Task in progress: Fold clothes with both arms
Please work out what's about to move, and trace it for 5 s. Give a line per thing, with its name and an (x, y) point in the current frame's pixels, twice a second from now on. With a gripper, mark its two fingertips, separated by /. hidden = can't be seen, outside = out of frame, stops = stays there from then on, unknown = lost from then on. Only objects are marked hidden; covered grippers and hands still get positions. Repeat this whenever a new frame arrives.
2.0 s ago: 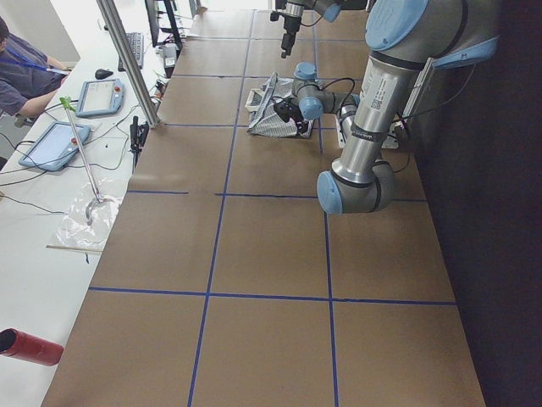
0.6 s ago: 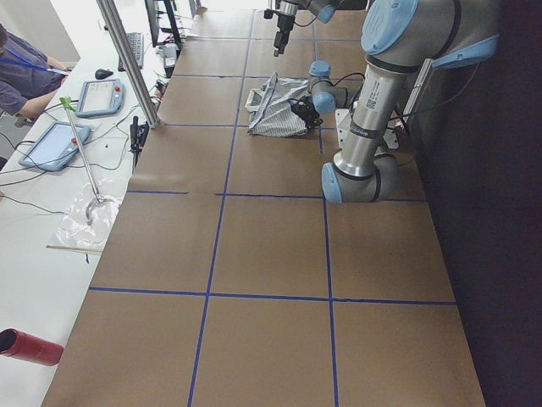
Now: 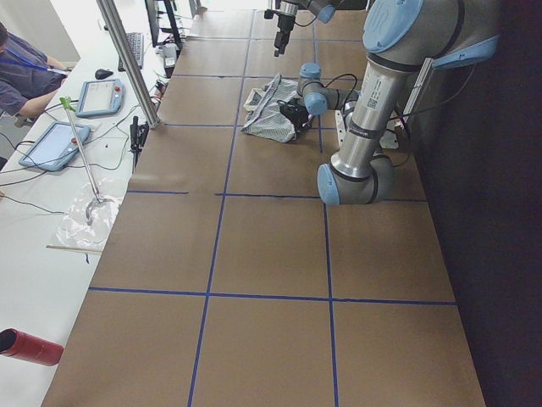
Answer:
striped shirt: (273, 110) (263, 120) (254, 130) stops
robot's left gripper: (296, 135)/(295, 134) (248, 147)/(247, 147) (213, 142)/(212, 140) (199, 144)/(197, 130) (208, 138)/(207, 121) (223, 132)/(223, 114) stops
robot's right gripper: (276, 58)/(282, 56) (276, 58)/(282, 55) (276, 58)/(281, 56) (274, 62)/(279, 59) (272, 81)/(276, 74) (281, 106)/(283, 95) (293, 116)/(293, 103) (294, 115)/(294, 101) (291, 111)/(290, 96) (284, 99)/(283, 84) (286, 104)/(284, 89)

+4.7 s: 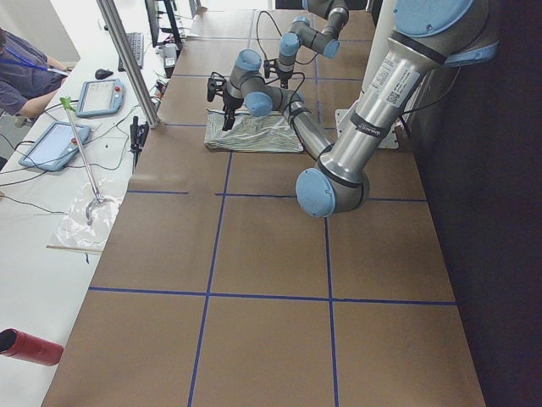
robot's right gripper: (284, 97)/(282, 83) (291, 109)/(289, 95) (297, 113)/(294, 98) (296, 112)/(293, 97) (293, 107)/(290, 92) (290, 98)/(288, 84) (273, 112)/(271, 97) (271, 115)/(269, 101) (270, 111)/(267, 96) (265, 100)/(262, 85) (256, 93)/(253, 79)

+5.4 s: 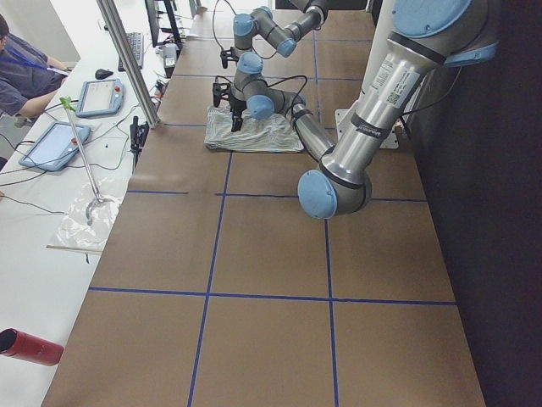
robot's left gripper: (233, 131)/(232, 113) (271, 141)/(261, 125) (308, 147)/(294, 136) (313, 150)/(299, 140) (309, 152)/(295, 142) (308, 153)/(295, 144) (305, 152)/(297, 146) (302, 149)/(300, 148) (301, 145)/(301, 144) (297, 144)/(297, 144) (295, 145)/(295, 145)
robot's right gripper: (247, 93)/(245, 81) (258, 81)/(257, 71) (259, 79)/(259, 69) (259, 79)/(259, 69) (259, 79)/(259, 69) (259, 79)/(259, 69) (258, 78)/(258, 68) (257, 77)/(257, 68) (260, 79)/(262, 69) (275, 92)/(281, 83) (283, 106)/(293, 99)

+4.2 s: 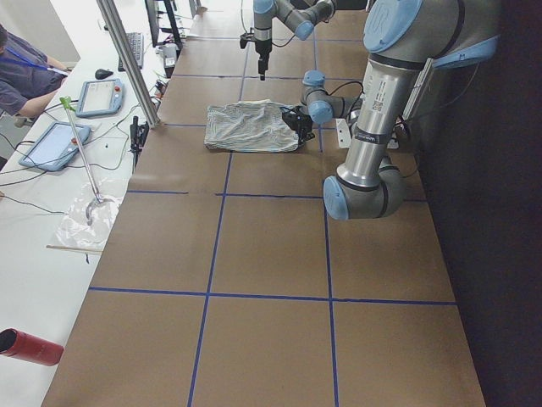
robot's right gripper: (264, 82)/(267, 72) (279, 98)/(286, 89) (283, 109)/(295, 102) (286, 113)/(298, 106) (288, 114)/(301, 106) (289, 115)/(302, 107) (289, 116)/(302, 108) (291, 115)/(300, 110) (293, 115)/(297, 112) stops

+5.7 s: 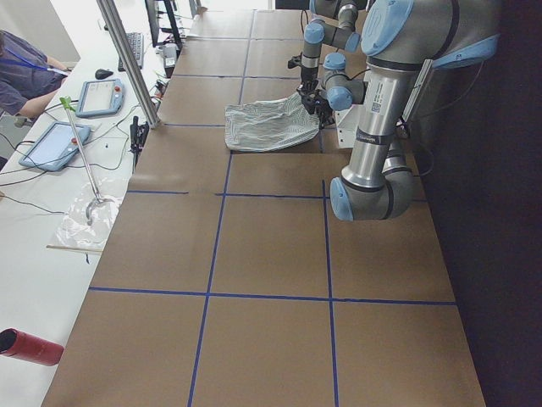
striped shirt: (271, 124) (264, 126) (257, 127) (252, 129) stops
robot's left gripper: (321, 129)/(321, 128) (311, 128)/(310, 128) (279, 127)/(279, 127) (261, 134)/(261, 133) (241, 136)/(241, 136) (197, 151)/(194, 142) (202, 146)/(196, 129) (205, 144)/(200, 127) (205, 145)/(200, 127) (208, 142)/(203, 124) (209, 141)/(204, 123)
robot's right gripper: (306, 104)/(306, 103) (293, 100)/(294, 100) (261, 102)/(262, 102) (245, 105)/(246, 105) (239, 109)/(241, 108) (216, 105)/(227, 100) (217, 103)/(229, 96) (240, 115)/(245, 102) (248, 120)/(247, 105) (241, 115)/(239, 100) (227, 104)/(225, 89)

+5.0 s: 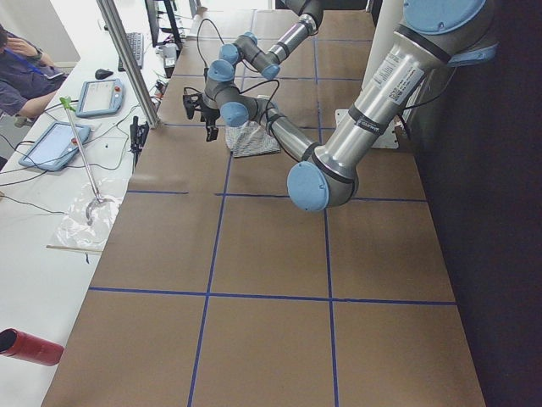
robot's left gripper: (209, 141)/(204, 123) (214, 144)/(212, 125) (202, 163)/(208, 145) (182, 212)/(200, 193) (204, 245)/(222, 222) (216, 277)/(231, 251) (223, 299)/(236, 270) (224, 302)/(237, 273) stops
robot's right gripper: (226, 104)/(225, 89) (219, 79)/(217, 66) (230, 35)/(228, 26) (248, 6)/outside outside (265, 2)/outside (266, 3)/outside (266, 3)/outside (264, 4)/outside stops

